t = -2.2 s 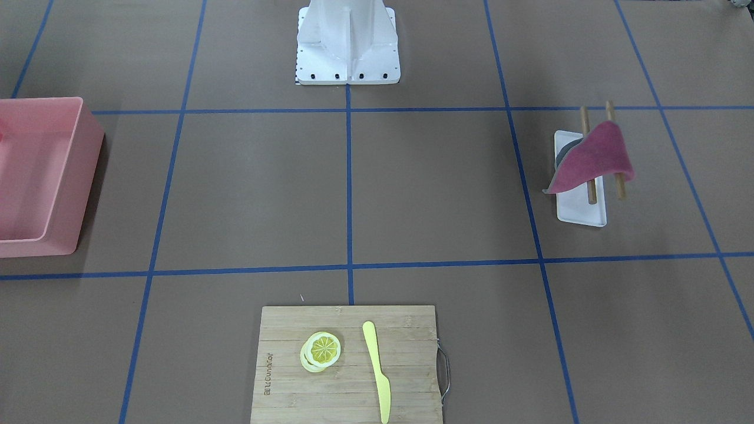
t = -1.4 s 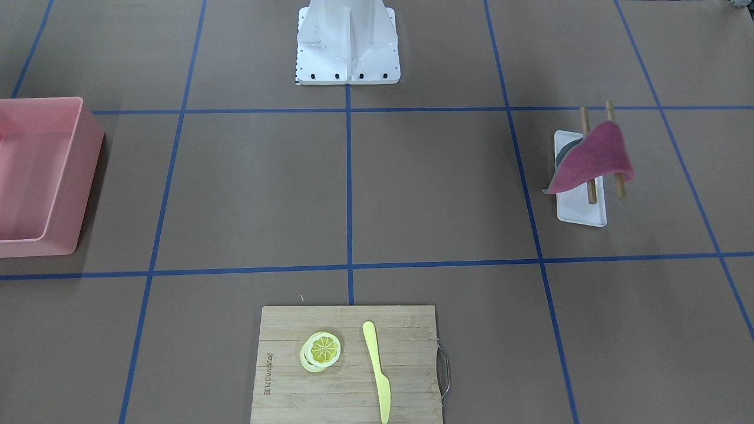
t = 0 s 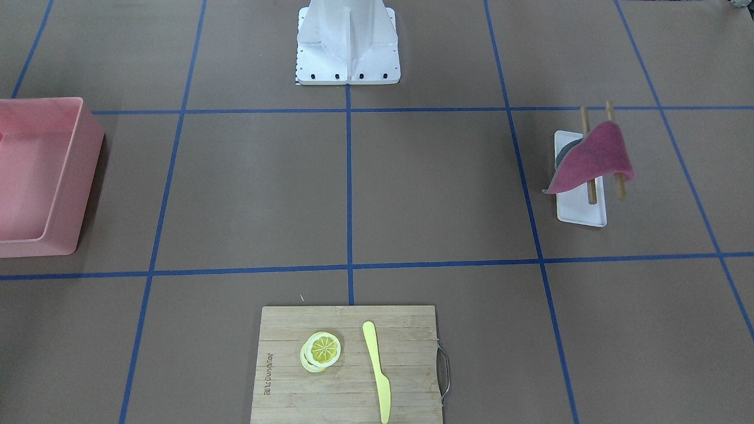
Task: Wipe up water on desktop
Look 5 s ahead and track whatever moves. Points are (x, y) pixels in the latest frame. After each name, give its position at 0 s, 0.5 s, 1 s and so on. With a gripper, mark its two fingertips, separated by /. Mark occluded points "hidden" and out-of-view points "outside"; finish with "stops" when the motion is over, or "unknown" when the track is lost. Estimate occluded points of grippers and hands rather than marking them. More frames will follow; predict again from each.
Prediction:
pink cloth: (594, 159) (594, 159) (594, 159) (596, 159) (600, 160) (604, 160) (571, 159) (532, 158) (480, 141) (418, 110) (386, 92)
robot's left gripper: outside (712, 170)/(671, 158) (642, 161)/(609, 148) (621, 160)/(604, 153) (615, 158)/(611, 156) (623, 154)/(621, 153) (622, 156)/(620, 156) (585, 156)/(585, 156) (473, 125)/(472, 125) (404, 87)/(403, 87) (393, 75)/(391, 75)
robot's right gripper: outside (4, 156)/outside (20, 153)/outside (20, 154)/outside (20, 154)/outside (22, 152)/outside (83, 159)/(23, 167) (255, 138)/(203, 157) (332, 112)/(286, 130) (361, 118)/(315, 136) (364, 128)/(320, 144)

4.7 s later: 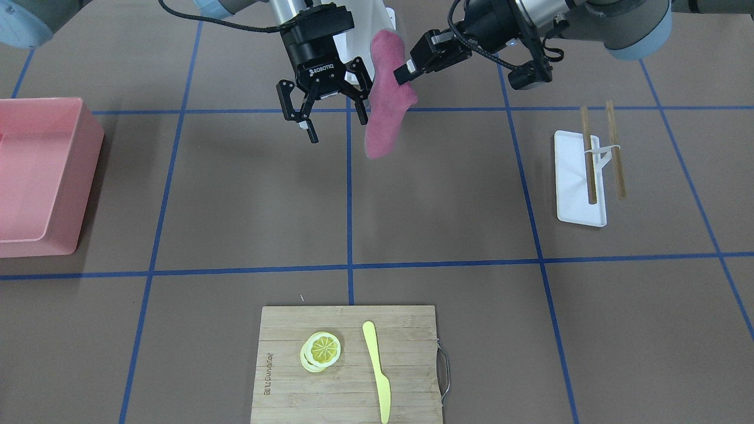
pink cloth: (388, 94) (384, 90) (380, 87) (375, 85) (370, 84) (367, 84) (338, 103) (288, 136) (244, 162) (222, 166) (199, 169)
robot's left gripper: (395, 77)/(393, 77) (392, 72)/(391, 72) (389, 69)/(387, 68) (380, 65)/(379, 65) (377, 62)/(375, 62) (394, 70)/(382, 65) (479, 118)/(451, 102) (610, 174)/(577, 163) (745, 181)/(700, 171) outside outside
robot's right gripper: (363, 124)/(318, 142) (365, 128)/(325, 143) (373, 120)/(333, 137) (377, 121)/(342, 135) (371, 128)/(350, 136) (356, 132)/(354, 133) (339, 139)/(337, 140) (274, 180)/(272, 181) (216, 184)/(214, 185) (191, 167)/(189, 167) (143, 176)/(140, 176)

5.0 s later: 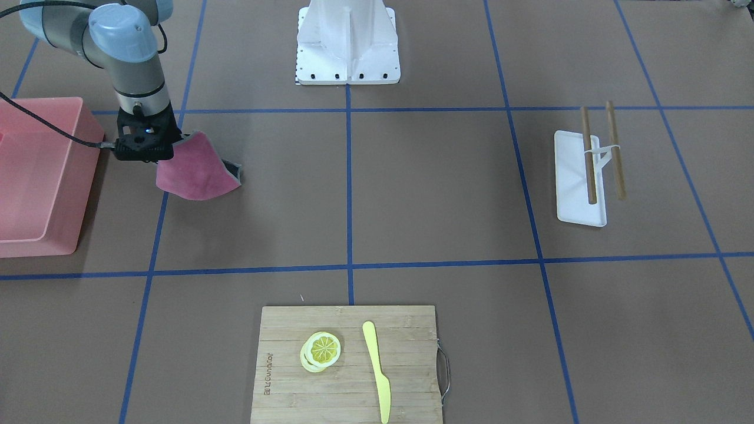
pink cloth: (198, 170) (254, 173) (310, 176) (324, 176) (280, 172) (235, 168) (304, 144) (332, 144) (245, 137) (140, 125) (34, 114)
robot's right gripper: (143, 177)/(140, 177) (223, 191)/(220, 190) (332, 168)/(331, 168) (281, 160)/(279, 160) (153, 147)/(151, 147) (192, 152)/(190, 152) (302, 131)/(301, 131) (307, 134)/(306, 133) (203, 134)/(201, 134) (125, 122)/(122, 122) outside

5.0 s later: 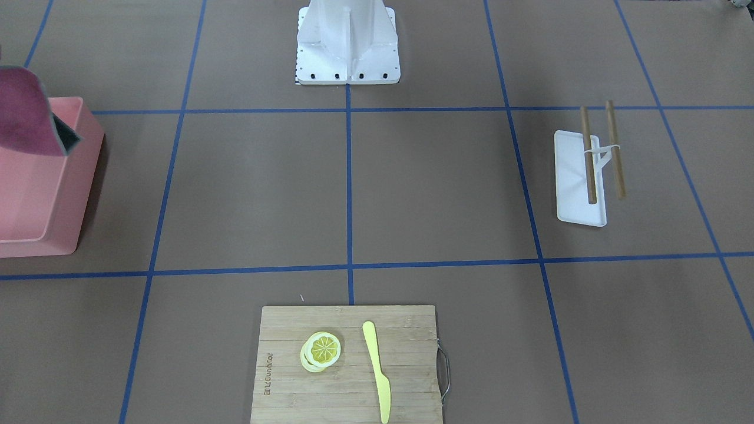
pink cloth: (27, 113) (8, 117) (16, 140) (25, 163) stops

